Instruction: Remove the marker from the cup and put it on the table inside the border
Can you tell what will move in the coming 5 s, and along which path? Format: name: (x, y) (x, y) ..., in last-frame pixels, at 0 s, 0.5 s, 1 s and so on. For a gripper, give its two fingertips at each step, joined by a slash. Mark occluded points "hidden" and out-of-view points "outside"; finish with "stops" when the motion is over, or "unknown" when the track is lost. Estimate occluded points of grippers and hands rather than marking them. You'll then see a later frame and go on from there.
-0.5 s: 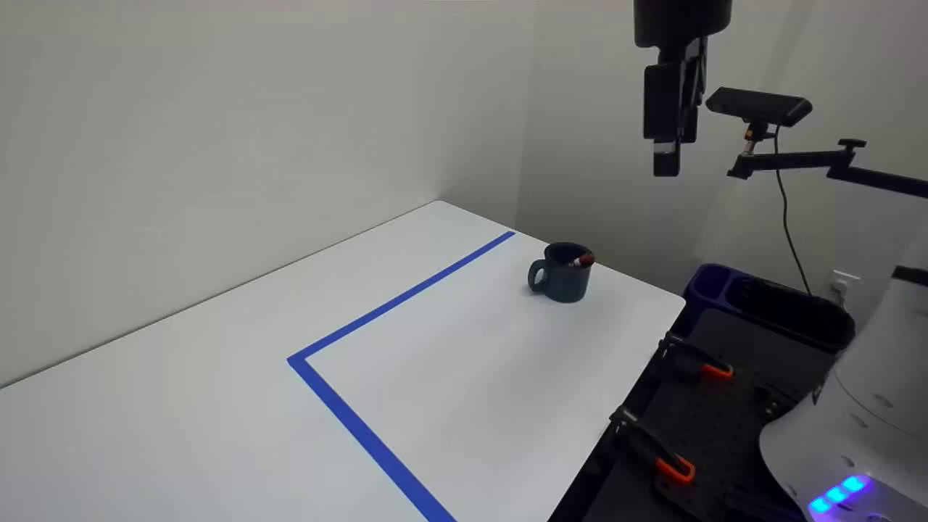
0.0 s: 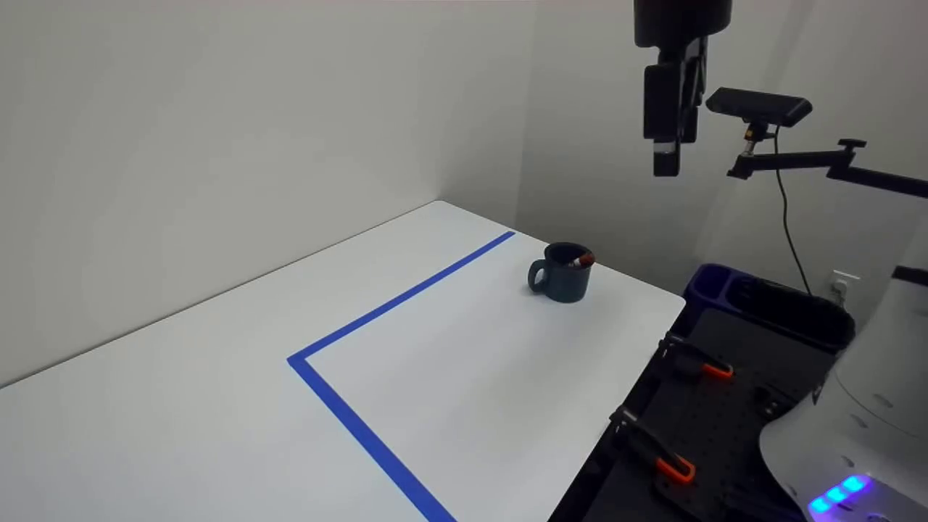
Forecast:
gripper: (679, 144)/(663, 174) (648, 149)/(638, 172) (597, 169)/(583, 187) (583, 202)/(564, 219) (577, 219)/(557, 236) (577, 233)/(558, 249) (574, 248)/(563, 257) (575, 252)/(563, 262) (577, 260)/(569, 267) (574, 262)/(570, 266) (570, 249)/(566, 253)

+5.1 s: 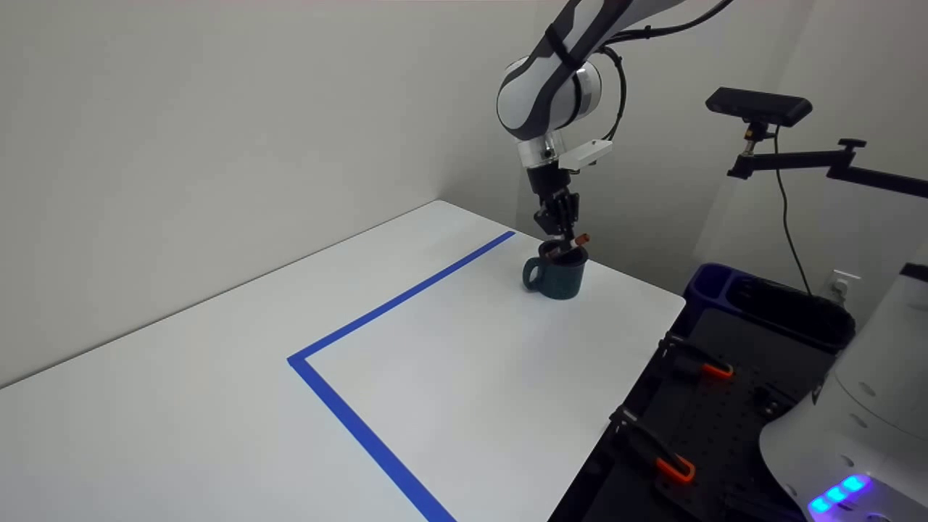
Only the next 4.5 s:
red-capped marker: (568, 246) (564, 245) (556, 247) (529, 274) (517, 294) (516, 309) (512, 319) (507, 327) (499, 335) (492, 344)
gripper: (570, 246)/(566, 250) (578, 229)/(574, 232) (558, 247)/(553, 251) (530, 273)/(526, 276) (521, 292)/(516, 296) (519, 307)/(514, 311) (522, 308)/(512, 317) (528, 288)/(506, 310) (523, 264)/(499, 285) (538, 242)/(513, 261)

